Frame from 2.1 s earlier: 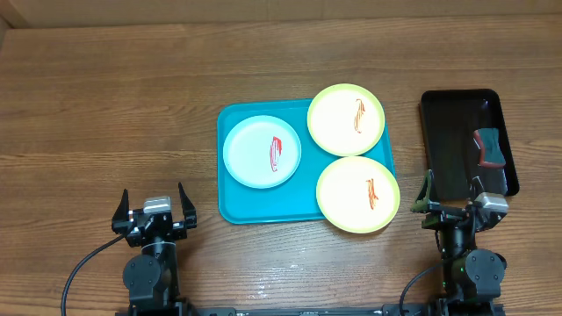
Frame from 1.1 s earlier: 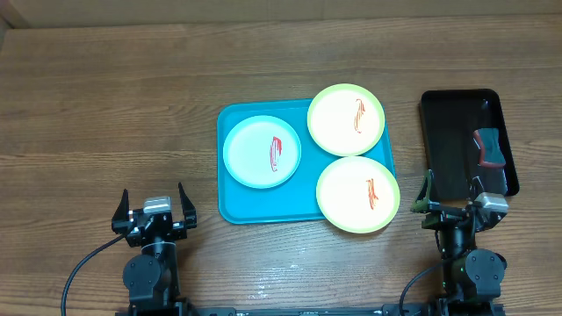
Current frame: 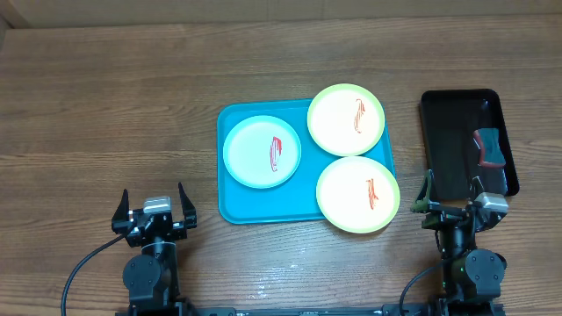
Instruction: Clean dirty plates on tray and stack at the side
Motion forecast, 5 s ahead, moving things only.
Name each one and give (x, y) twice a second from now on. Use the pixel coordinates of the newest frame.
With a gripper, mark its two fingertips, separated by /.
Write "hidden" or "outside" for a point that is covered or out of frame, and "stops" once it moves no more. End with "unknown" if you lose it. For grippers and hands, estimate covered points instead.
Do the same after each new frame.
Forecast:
red and green sponge: (489, 147) (489, 147) (489, 147) hidden (489, 147) (489, 147) (489, 147) (490, 147) (487, 147) (474, 146) (462, 141)
black tray: (469, 144) (469, 144) (469, 144) (469, 144) (469, 144) (469, 144) (469, 144) (469, 144) (466, 143) (455, 142) (443, 137)
robot's left gripper: (128, 191)/(178, 185) (134, 189)/(183, 185) (146, 182)/(195, 182) (156, 127)/(202, 128) (209, 121)/(248, 125) (216, 131)/(253, 132) (213, 130)/(251, 128) (213, 128)/(251, 125) (214, 125)/(251, 123) stops
robot's right gripper: (425, 173)/(473, 179) (427, 171)/(475, 177) (427, 159)/(479, 161) (428, 100)/(484, 101) (465, 98)/(503, 116) (484, 138)/(521, 150) (478, 144)/(504, 149) (479, 143)/(498, 144) (481, 154)/(498, 154) (467, 155)/(475, 156) (450, 149)/(460, 149)

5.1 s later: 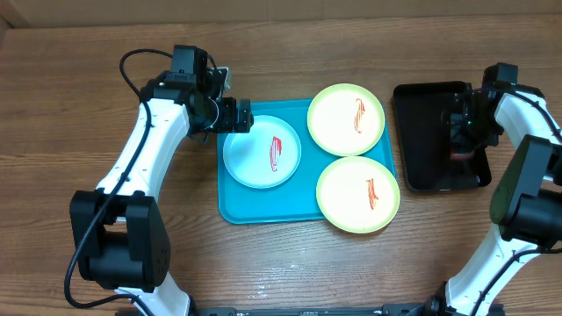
red and green sponge: (460, 140) (457, 140) (456, 139) (456, 139) (455, 140) (453, 143) (451, 146) (414, 146) (352, 146) (291, 146) (281, 150)
robot's left gripper: (214, 123)/(252, 121) (214, 127)/(251, 123) (213, 129)/(251, 123) (216, 137)/(243, 130) (215, 144)/(233, 140) (218, 152)/(232, 148) (228, 152)/(229, 152) (226, 156)/(226, 156) stops
robot's right gripper: (450, 148)/(459, 148) (441, 143)/(463, 145) (449, 141)/(461, 141) (450, 145)/(455, 145) (450, 145)/(456, 145) (450, 145)/(455, 146) (450, 146)/(451, 146) (455, 124)/(455, 124) (355, 113)/(355, 113) (274, 142)/(274, 142) (283, 148)/(283, 148)

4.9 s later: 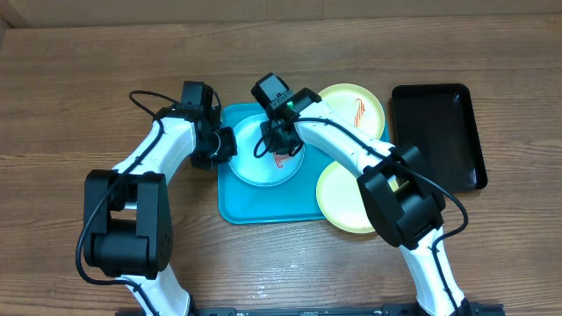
red and green sponge: (281, 147) (281, 159) (286, 155) (279, 148) (280, 161) (282, 157) (283, 153) (275, 151) (271, 149) (289, 149) (277, 162)
robot's right gripper: (282, 147)/(283, 147) (276, 162)/(276, 162) (290, 152)/(290, 152) (270, 149)/(270, 149) (281, 160)/(281, 160) (268, 140)/(268, 140) (278, 161)/(278, 161) (272, 135)/(272, 135) (270, 149)/(270, 149) (287, 152)/(287, 152) (266, 168)/(266, 168)

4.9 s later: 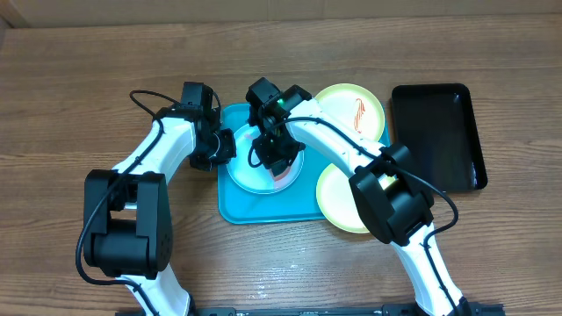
light blue plate: (265, 157) (265, 151) (267, 156) (267, 156) (270, 153) (274, 154) (257, 141) (241, 120) (235, 105) (230, 102) (231, 102)
red and green sponge: (280, 164) (263, 154) (285, 155) (278, 161) (299, 112) (315, 95) (321, 97) (323, 98) stops
robot's left gripper: (228, 159)/(228, 159) (228, 158)/(228, 157) (229, 157)/(229, 157) (229, 157)/(229, 157) (229, 157)/(229, 156) (244, 158)/(244, 158) (217, 141)/(217, 141) (201, 128)/(201, 128) (205, 107)/(205, 107) stops
robot's right gripper: (273, 167)/(273, 167) (262, 154)/(262, 154) (294, 147)/(294, 147) (258, 174)/(258, 174) (276, 122)/(276, 122) (318, 100)/(318, 100) (321, 101)/(321, 101) (324, 100)/(324, 100) stops

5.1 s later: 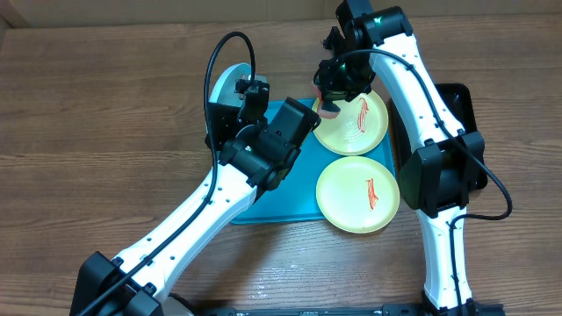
light blue plate: (231, 103) (207, 132) (161, 132) (158, 145) stops
yellow plate: (350, 119) (350, 119) (350, 119) (350, 119) (350, 119) (350, 119) (350, 119) (332, 119) (287, 117) (277, 129) (276, 139)
red and green sponge: (327, 100) (327, 101) (327, 102) (330, 100) (338, 91) (365, 83) (381, 77) (379, 77) (374, 75) (332, 103) (297, 128)
robot's left gripper: (208, 107)/(208, 107) (180, 133)/(181, 133) (124, 154)/(125, 154) (117, 175)/(131, 164) (139, 128)/(162, 118) (284, 107)/(306, 104) (309, 114)/(324, 113) (317, 121)/(317, 121) (259, 120)/(259, 120) (240, 147)/(240, 147) (240, 146)/(241, 146)
robot's right gripper: (325, 103)/(325, 103) (325, 103)/(326, 103) (326, 103)/(326, 103) (327, 105)/(327, 105) (340, 92)/(340, 92) (381, 80)/(381, 80) (380, 80)/(380, 80) (381, 80)/(381, 80) (378, 78)/(378, 78) (318, 101)/(318, 101) (298, 137)/(298, 137)

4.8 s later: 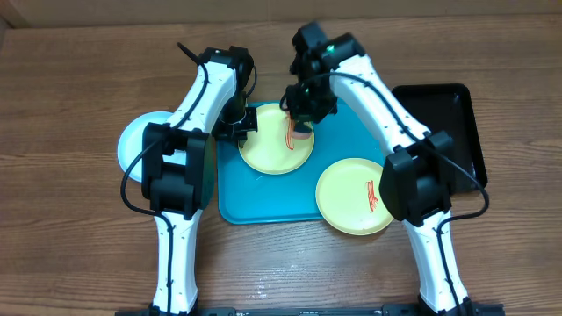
red and green sponge: (300, 125) (293, 132) (289, 138) (305, 138) (284, 133) (287, 132) (289, 132) (285, 133) (281, 135) (277, 137) (290, 146)
robot's right gripper: (298, 126)/(298, 126) (294, 134)/(294, 134) (276, 149)/(276, 149) (306, 137)/(306, 137) (270, 145)/(270, 145) (297, 144)/(297, 144) (280, 135)/(280, 135) (279, 157)/(279, 157) (297, 128)/(297, 128) (270, 142)/(271, 142) (293, 150)/(293, 150)

